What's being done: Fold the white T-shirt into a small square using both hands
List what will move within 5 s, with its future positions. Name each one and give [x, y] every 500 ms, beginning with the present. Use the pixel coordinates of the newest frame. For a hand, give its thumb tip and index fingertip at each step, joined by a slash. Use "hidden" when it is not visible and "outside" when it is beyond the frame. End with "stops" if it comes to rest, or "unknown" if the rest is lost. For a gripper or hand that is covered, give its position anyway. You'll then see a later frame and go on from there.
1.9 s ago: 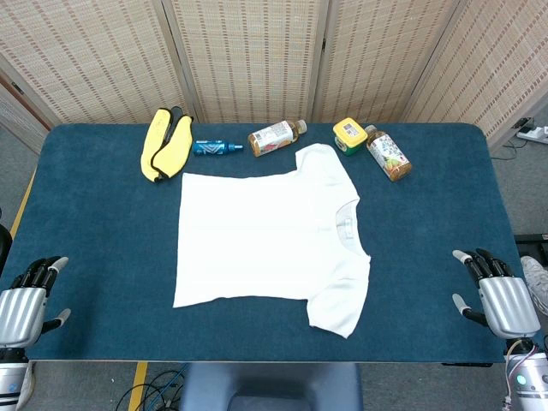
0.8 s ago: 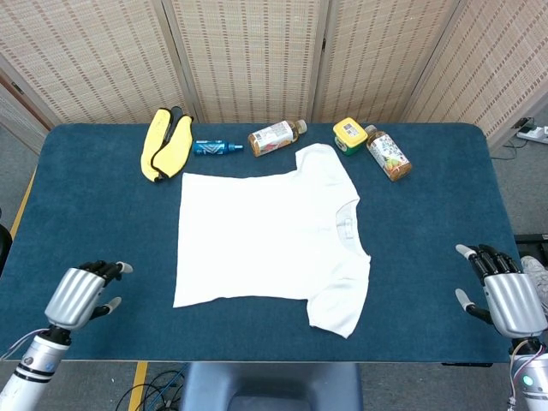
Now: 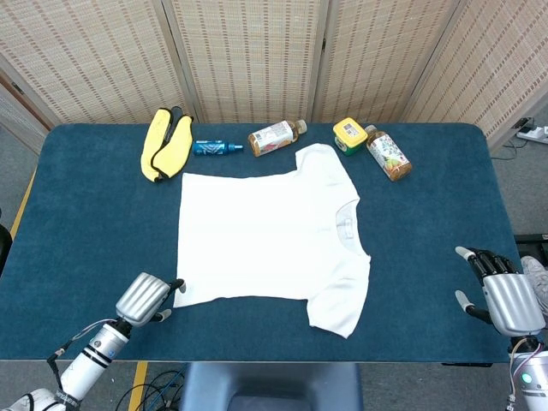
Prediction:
left robot hand: [170, 312]/[183, 290] [175, 313]/[188, 292] [178, 311]/[190, 290] [180, 310]/[192, 289] [181, 307]/[192, 288] [181, 300]/[189, 286] [181, 293]/[187, 286] stops
right robot hand: [457, 292]/[457, 248] [460, 294]/[461, 250] [463, 295]/[464, 252] [465, 296]/[466, 252] [466, 296]/[467, 253] [466, 296]/[467, 252] [464, 295]/[466, 251] [452, 293]/[450, 250] [409, 293]/[398, 262] [377, 302]/[366, 282] [367, 308]/[359, 291]

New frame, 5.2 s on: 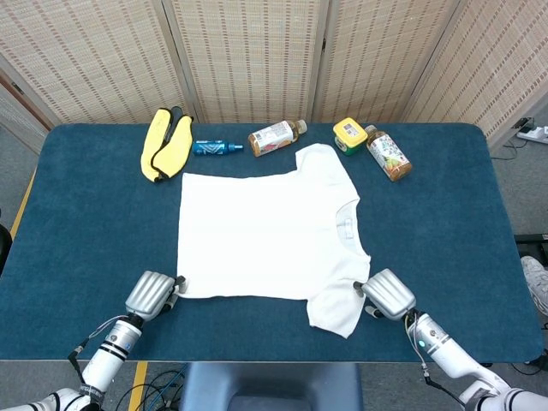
white T-shirt: [274, 239] [274, 239] [274, 239] [273, 239] [270, 244] [264, 263] [259, 280] [256, 295] [255, 305] [257, 298] [261, 289]
left robot hand: [178, 290]/[182, 289] [177, 290]/[181, 289] [175, 290]/[181, 288] [172, 290]/[177, 288] [156, 295]/[161, 292] [132, 313]/[137, 307] [109, 334]/[114, 325] [100, 348]/[104, 341] [94, 361]/[99, 354] [113, 336]/[118, 330] [141, 298]/[146, 293]
right robot hand: [366, 308]/[359, 291] [362, 305]/[355, 289] [357, 298]/[351, 288] [357, 299]/[352, 292] [365, 308]/[359, 300] [374, 323]/[367, 316] [386, 339]/[379, 332] [398, 353]/[391, 344] [405, 364]/[397, 355] [397, 351]/[390, 342] [384, 325]/[378, 315]

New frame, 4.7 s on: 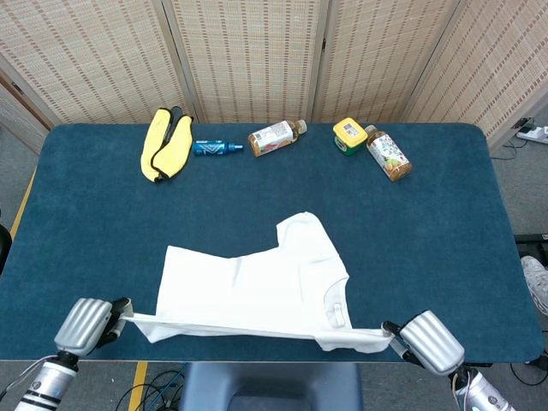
white T-shirt: [258, 293] [263, 287] [262, 286] [260, 284] stops
left robot hand: [125, 319]/[129, 313] [152, 285]/[158, 279] [160, 270]/[165, 263] [165, 262]/[171, 254] [163, 260]/[170, 249] [156, 262]/[165, 231] [144, 264]/[152, 225] [138, 265]/[144, 225] [137, 268]/[142, 228] stops
right robot hand: [392, 341]/[385, 331] [379, 314]/[372, 305] [371, 299]/[364, 290] [364, 290]/[357, 281] [359, 284]/[353, 275] [350, 279]/[344, 269] [341, 271]/[335, 260] [336, 263]/[330, 253] [331, 253]/[325, 244] [330, 246]/[325, 237] [336, 249]/[325, 217]

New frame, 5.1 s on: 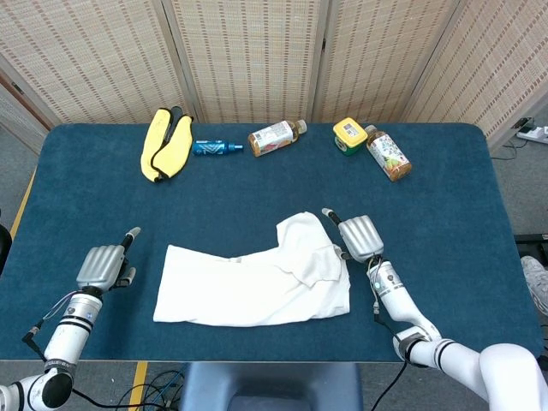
left robot hand: [134, 270]/[139, 229] [135, 267]/[140, 225] [136, 269]/[142, 228] [133, 270]/[138, 229] [132, 271]/[138, 229] [131, 270]/[137, 229] [128, 272]/[133, 231] [125, 272]/[130, 232] [123, 272]/[128, 230] stops
right robot hand: [337, 251]/[325, 211] [339, 247]/[327, 196] [340, 277]/[324, 251] [333, 274]/[323, 259] [331, 269]/[324, 259] [326, 253]/[320, 246] [319, 234]/[316, 226] [316, 225]/[314, 215] [313, 221]/[310, 205] [309, 221]/[301, 193] [307, 228]/[295, 199]

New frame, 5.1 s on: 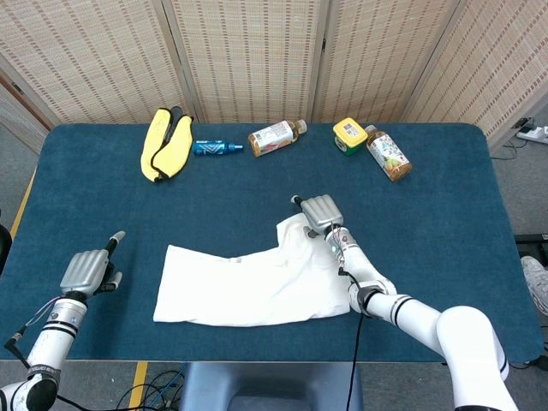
left robot hand: [120, 273]/[124, 233] [121, 274]/[124, 234] [121, 275]/[125, 234] [122, 274]/[127, 233] [124, 275]/[128, 234] [127, 272]/[133, 231] [137, 274]/[153, 240] [152, 277]/[174, 254] [163, 280]/[182, 263] [163, 283]/[180, 268] [168, 284]/[186, 270]
right robot hand: [307, 229]/[294, 200] [307, 231]/[300, 215] [309, 230]/[303, 219] [314, 247]/[308, 239] [330, 279]/[323, 271] [339, 278]/[328, 262] [360, 267]/[346, 246] [376, 263]/[363, 241] [382, 265]/[370, 243] [383, 265]/[371, 243] [386, 265]/[374, 242]

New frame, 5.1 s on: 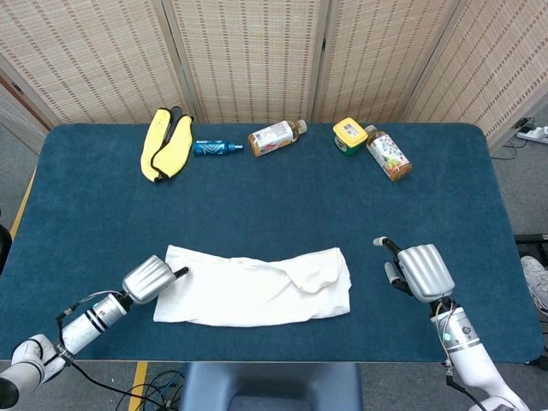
white T-shirt: [252, 289] [252, 289] [252, 289] [252, 289] [252, 289] [248, 286] [225, 285] [222, 285] [233, 285] [246, 285] [259, 284]
left robot hand: [170, 284]/[188, 271] [169, 281]/[188, 268] [171, 278]/[181, 272] [171, 279]/[176, 276] [168, 280]/[171, 279] [151, 278]/[154, 276] [126, 275]/[129, 272] [136, 273]/[141, 269] [171, 270]/[177, 265] [212, 269]/[218, 263] [254, 271]/[260, 265]
right robot hand: [387, 265]/[375, 241] [388, 265]/[377, 241] [386, 265]/[375, 242] [386, 266]/[375, 242] [388, 266]/[376, 242] [385, 265]/[374, 241] [385, 265]/[374, 241] [392, 263]/[381, 238] [405, 261]/[395, 236] [420, 260]/[410, 235] [426, 261]/[417, 235]

